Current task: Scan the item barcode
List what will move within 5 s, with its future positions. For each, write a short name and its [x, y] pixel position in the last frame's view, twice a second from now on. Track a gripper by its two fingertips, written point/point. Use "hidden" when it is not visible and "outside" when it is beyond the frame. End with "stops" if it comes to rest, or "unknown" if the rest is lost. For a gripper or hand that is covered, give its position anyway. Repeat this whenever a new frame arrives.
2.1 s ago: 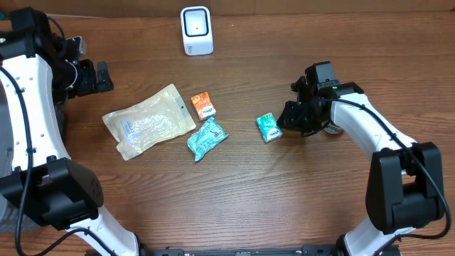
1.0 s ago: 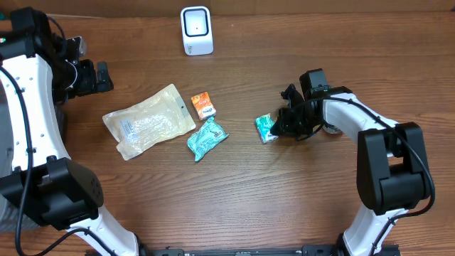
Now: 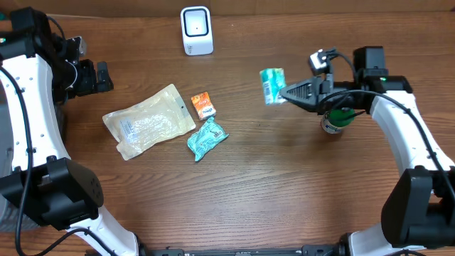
small teal tissue pack: [273, 86] [280, 82] [280, 82] [261, 59] [242, 37] [223, 14] [195, 21] [193, 22] [198, 17] [210, 8] [249, 33]
robot's right gripper: [282, 94]/[282, 94] [288, 91]/[288, 91] [288, 91]/[288, 91] [286, 92]/[286, 92] [266, 92]/[266, 92] [235, 28]/[235, 28] [205, 17]/[206, 17] [202, 25]/[202, 25] [200, 21]/[200, 20] [203, 1]/[203, 1] [273, 42]/[273, 42]

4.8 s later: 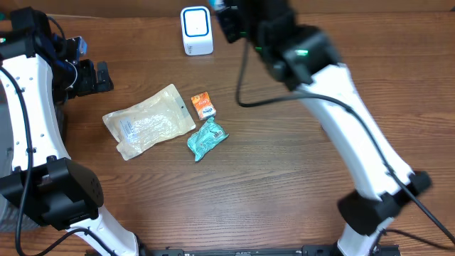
small teal tissue pack: [216, 3] [280, 69] [302, 118] [321, 121] [324, 118] stops
crinkled teal wipes pouch: [207, 139] [207, 139] [207, 139] [207, 139] [207, 139] [207, 139] [207, 139] [212, 141] [223, 137] [230, 132] [230, 132]
jar with green lid: hidden [337, 118] [338, 118] [345, 118] [352, 118] [353, 118] [353, 118] [353, 118] [353, 118] hidden [353, 118]
robot's right gripper: [232, 1]/[232, 1] [290, 78]/[290, 78] [311, 118]/[311, 118] [335, 121]/[335, 121] [307, 115]/[324, 118] [282, 95]/[298, 100] [221, 111]/[232, 112] [173, 136]/[185, 136] [222, 145]/[235, 146] [251, 96]/[267, 94] [238, 112]/[252, 104]

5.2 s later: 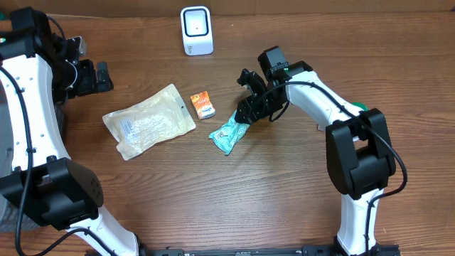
crinkled teal wipes pouch: [230, 132] [230, 132] [230, 133] [236, 129] [250, 105] [247, 107] [260, 61] [245, 41] [223, 10] hidden hidden
robot's right gripper: [238, 120]/[252, 113] [235, 126]/[248, 118] [234, 125]/[245, 117] [242, 132]/[243, 132] [269, 94]/[270, 94] [260, 96]/[260, 96] [275, 58]/[276, 58] [264, 47]/[265, 47] outside outside outside

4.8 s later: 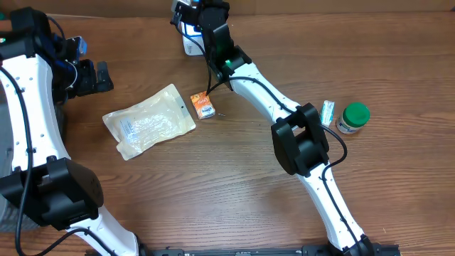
crinkled teal wipes pouch: hidden [193, 4] [196, 4] [245, 28] [289, 63] [297, 108] [301, 124] [303, 124] [312, 126] stops
robot's right gripper: outside outside [199, 2]/[200, 2] outside [311, 70]/[311, 70] [309, 113]/[309, 114] [298, 96]/[313, 108] [278, 123]/[280, 124] [293, 119]/[302, 120] [225, 79]/[237, 80] [213, 104]/[224, 105]

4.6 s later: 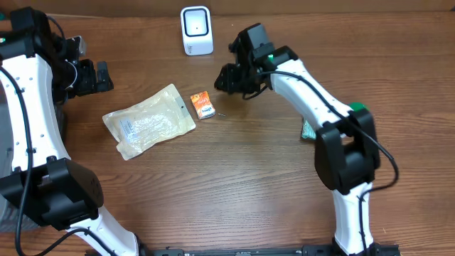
small orange tissue pack: [203, 105] [203, 105] [203, 105] [205, 100] [213, 78] [220, 61] [220, 61] [220, 42] [222, 11] [195, 4] [192, 10]
robot's right gripper: [218, 87]/[229, 88] [212, 104]/[222, 105] [209, 109]/[213, 109] [209, 110]/[212, 110] [211, 104]/[211, 104] [231, 71]/[231, 71] [231, 70]/[231, 70] [241, 81]/[241, 81] [241, 16]/[241, 16] outside [201, 18]/[201, 18]

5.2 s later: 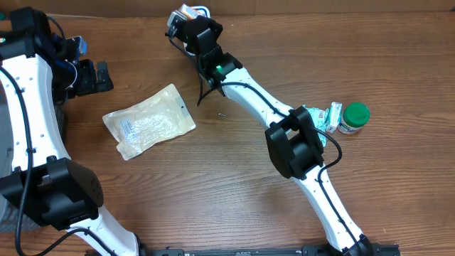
small orange tissue pack: [191, 14] [194, 16] hidden hidden hidden [297, 106] [318, 111] stops
robot's right gripper: [202, 21]/[202, 20] [207, 24]/[207, 23] [206, 28]/[206, 28] [211, 27]/[211, 27] [293, 77]/[293, 77] [305, 113]/[305, 113] [319, 112]/[325, 114] [292, 78]/[312, 82] [219, 91]/[238, 90] [185, 112]/[204, 113] [174, 119]/[185, 119]

